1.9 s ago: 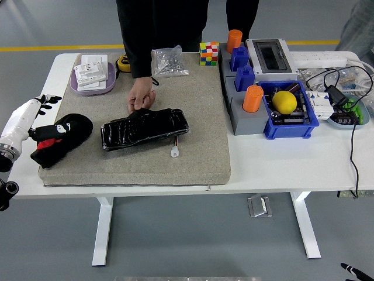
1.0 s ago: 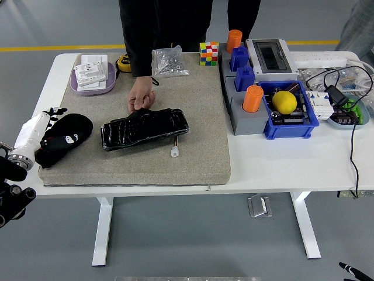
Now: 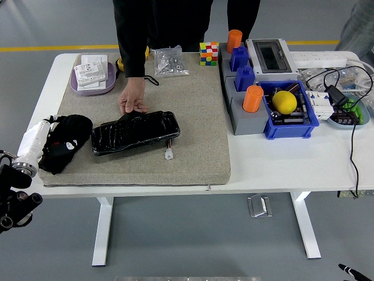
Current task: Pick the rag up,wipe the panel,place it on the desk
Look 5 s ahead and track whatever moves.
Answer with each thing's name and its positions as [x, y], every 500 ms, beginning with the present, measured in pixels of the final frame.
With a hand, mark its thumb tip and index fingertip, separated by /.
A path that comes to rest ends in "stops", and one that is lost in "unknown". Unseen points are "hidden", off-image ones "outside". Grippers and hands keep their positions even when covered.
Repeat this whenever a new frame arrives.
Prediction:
black rag with red tag: [65, 143] [64, 142] [62, 142] [63, 132] [72, 132] [82, 133] [74, 128] [81, 125] [95, 133] [112, 134] [129, 132]
glossy black panel with connector: [136, 132] [135, 133] [134, 136] [134, 136] [134, 135] [143, 134] [141, 134] stops
left robot hand: [82, 138]/[68, 119] [78, 134]/[62, 119] [75, 132]/[61, 118] [76, 122]/[63, 107] [85, 122]/[72, 108] [95, 123]/[82, 109] [87, 118]/[73, 104] [93, 115]/[80, 100] [108, 124]/[96, 108] [125, 125]/[116, 109] [142, 124]/[134, 107]
right robot hand: [344, 280]/[339, 265] [344, 280]/[338, 266] [345, 280]/[339, 266] [346, 280]/[341, 265] [348, 280]/[344, 264] [349, 280]/[345, 264] [349, 280]/[344, 266] [348, 280]/[343, 268] [350, 280]/[345, 267] [351, 280]/[346, 266] [353, 280]/[348, 265]

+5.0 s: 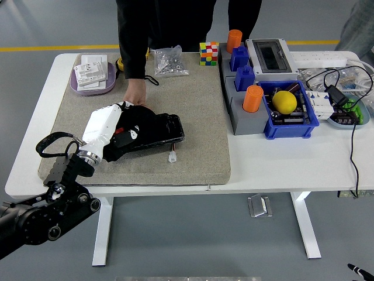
black rag with red tag: [129, 132] [142, 133] [154, 133] [165, 134] [163, 133] [148, 129] [127, 127] [114, 126] [98, 125] [101, 128] [116, 132]
left robot hand: [142, 124]/[134, 107] [156, 125]/[148, 108] [169, 125]/[162, 108] [179, 126]/[174, 109] [177, 126]/[172, 108] [160, 121]/[154, 104] [140, 119]/[133, 102] [125, 117]/[118, 101] [109, 116]/[101, 100] [113, 120]/[106, 102] [128, 124]/[122, 107]
right robot hand: [353, 280]/[348, 265] [355, 280]/[350, 264] [356, 280]/[351, 264] [356, 280]/[351, 263] [356, 280]/[351, 263] [356, 280]/[351, 264] [357, 280]/[352, 266] [357, 280]/[352, 266] [358, 280]/[354, 265] stops

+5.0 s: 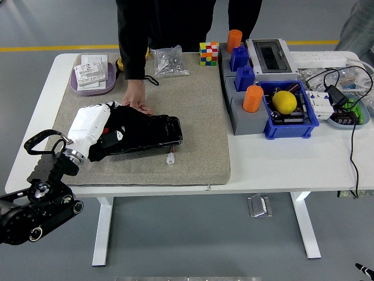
black rag with red tag: [116, 132] [137, 132] [150, 134] [158, 135] [161, 137] [156, 136] [143, 134] [124, 133] [109, 136] [93, 135] [105, 136]
left robot hand: [128, 124]/[122, 107] [149, 124]/[144, 105] [162, 126]/[158, 108] [170, 128]/[166, 110] [173, 130]/[170, 112] [168, 130]/[164, 111] [154, 127]/[150, 109] [135, 125]/[130, 108] [120, 128]/[115, 111] [105, 126]/[98, 109] [116, 128]/[110, 110]

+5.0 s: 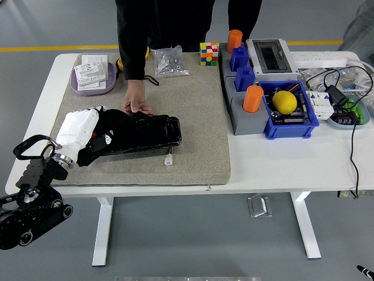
black rag with red tag: [105, 136] [128, 135] [144, 134] [156, 134] [157, 133] [147, 133] [130, 131] [113, 131] [91, 131] [68, 132] [59, 138]
left robot hand: [116, 128]/[110, 110] [140, 128]/[136, 109] [157, 127]/[153, 109] [169, 127]/[165, 109] [170, 126]/[167, 108] [160, 125]/[157, 108] [143, 124]/[139, 106] [125, 123]/[121, 105] [103, 122]/[98, 105] [80, 122]/[72, 106] [70, 128]/[61, 112]

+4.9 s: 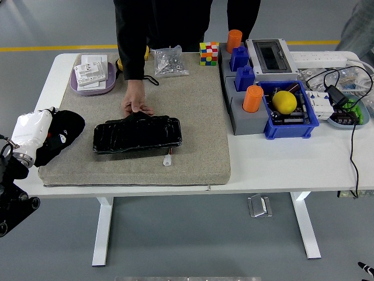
left robot hand: [70, 127]/[61, 111] [71, 131]/[61, 117] [71, 132]/[61, 117] [79, 136]/[63, 116] [82, 130]/[61, 108] [73, 101]/[51, 80] [59, 62]/[36, 44] [50, 39]/[27, 21] [47, 31]/[25, 12] [47, 30]/[23, 9] [57, 37]/[33, 13]
right robot hand: [362, 280]/[358, 263] [362, 280]/[357, 264] [362, 280]/[358, 265] [362, 280]/[358, 265] [362, 280]/[358, 266] [362, 280]/[357, 267] [361, 280]/[356, 272] [359, 280]/[354, 277] [357, 280]/[353, 278] [355, 280]/[350, 279] [354, 280]/[349, 277]

